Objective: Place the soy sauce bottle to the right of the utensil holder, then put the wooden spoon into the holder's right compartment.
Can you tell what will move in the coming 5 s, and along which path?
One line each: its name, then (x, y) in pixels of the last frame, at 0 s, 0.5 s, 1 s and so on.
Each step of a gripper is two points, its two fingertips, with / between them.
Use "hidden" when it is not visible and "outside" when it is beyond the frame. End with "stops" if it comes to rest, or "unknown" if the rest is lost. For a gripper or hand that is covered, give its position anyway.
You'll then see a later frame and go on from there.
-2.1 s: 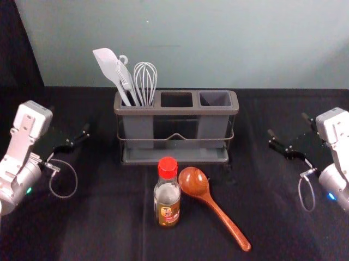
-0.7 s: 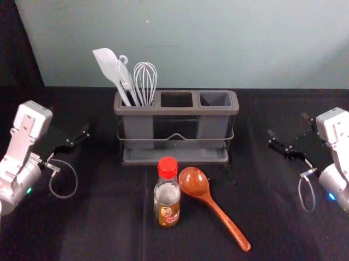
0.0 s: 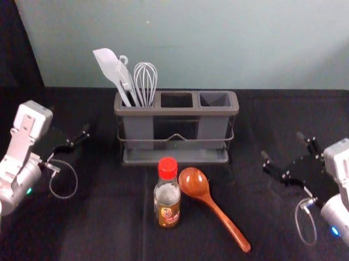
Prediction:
soy sauce bottle with red cap: (167, 193) (167, 193) (167, 193) (167, 193) (167, 193) (168, 193) (173, 186) (229, 162) (272, 143) (262, 122) (258, 123)
robot's right gripper: (265, 155)/(298, 137) (234, 176)/(265, 152) (200, 194)/(228, 164) (169, 192)/(197, 160) (149, 177)/(176, 148) (154, 172)/(169, 156) (162, 164)/(173, 152) (230, 137)/(243, 127) (273, 115)/(286, 108) (260, 93)/(271, 88) (254, 94)/(265, 90)

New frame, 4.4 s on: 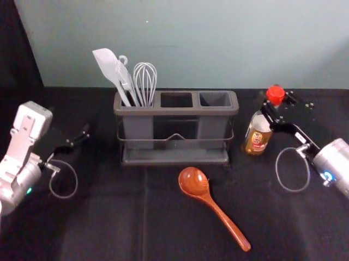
soy sauce bottle with red cap: (262, 122) (258, 123) (254, 124) (250, 125) stops
robot's right gripper: (262, 94)/(274, 89) (254, 94)/(265, 89) (255, 96)/(266, 92) (250, 95)/(267, 89) (258, 73)/(291, 59) (248, 83)/(282, 65) (208, 156)/(238, 133) (199, 176)/(227, 154) (199, 175)/(227, 153) (194, 179)/(222, 157) (188, 185)/(217, 166)

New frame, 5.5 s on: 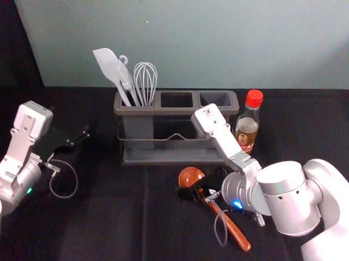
wooden spoon: (210, 203) (210, 203) (210, 203) (210, 203) (211, 203) (216, 195) (227, 174) (237, 152) (236, 128) (228, 101) (219, 75)
robot's right gripper: (180, 190)/(208, 172) (178, 191)/(206, 173) (177, 192)/(205, 175) (177, 191)/(205, 174) (179, 190)/(203, 176) (184, 178)/(209, 162) (204, 142)/(233, 124) (212, 122)/(244, 102) (211, 123)/(243, 103) (208, 116)/(240, 96) (191, 59)/(223, 39)

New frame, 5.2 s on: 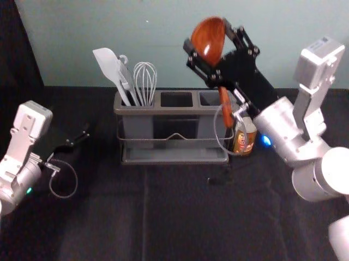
wooden spoon: (215, 65) (213, 62) (211, 59) (209, 59) (209, 73) (208, 85) (206, 96) stops
robot's right gripper: (190, 39)/(222, 20) (197, 3)/outside (195, 12)/(224, 0) (193, 37)/(221, 26) (192, 52)/(219, 41) (192, 60)/(219, 48) (189, 55)/(222, 41) (202, 21)/(239, 6) (264, 0)/outside (289, 29)/(328, 21) (289, 72)/(324, 66)

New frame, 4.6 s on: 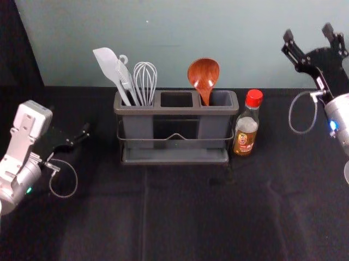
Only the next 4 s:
robot's right gripper: (290, 38)/(329, 31) (287, 79)/(322, 73) (282, 91)/(315, 85) stops

